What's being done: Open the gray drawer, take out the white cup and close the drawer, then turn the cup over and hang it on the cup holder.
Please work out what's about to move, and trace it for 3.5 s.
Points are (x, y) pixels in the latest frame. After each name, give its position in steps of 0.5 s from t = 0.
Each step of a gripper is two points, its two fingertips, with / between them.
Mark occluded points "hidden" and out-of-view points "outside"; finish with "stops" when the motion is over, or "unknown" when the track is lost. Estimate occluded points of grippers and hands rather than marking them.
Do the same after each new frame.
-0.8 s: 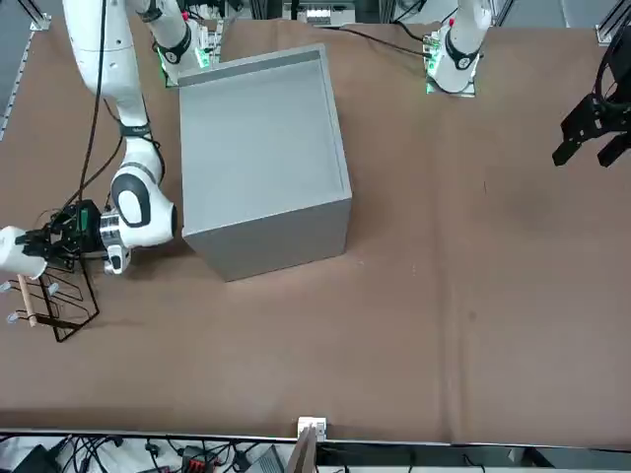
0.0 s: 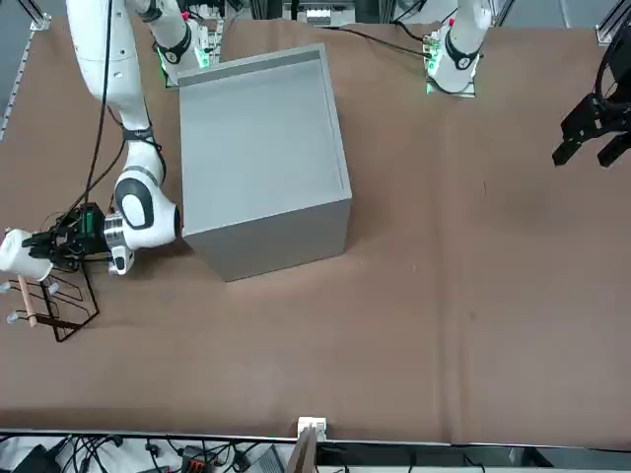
white cup: (25, 254) (35, 259) (45, 264) (52, 268) stops
left gripper: (23, 242)/(31, 253) (19, 239)/(21, 259) (15, 235)/(12, 264) (10, 232)/(4, 260) (4, 231)/(1, 229) (20, 205)/(6, 202) (44, 171)/(14, 178) (62, 146)/(21, 160)

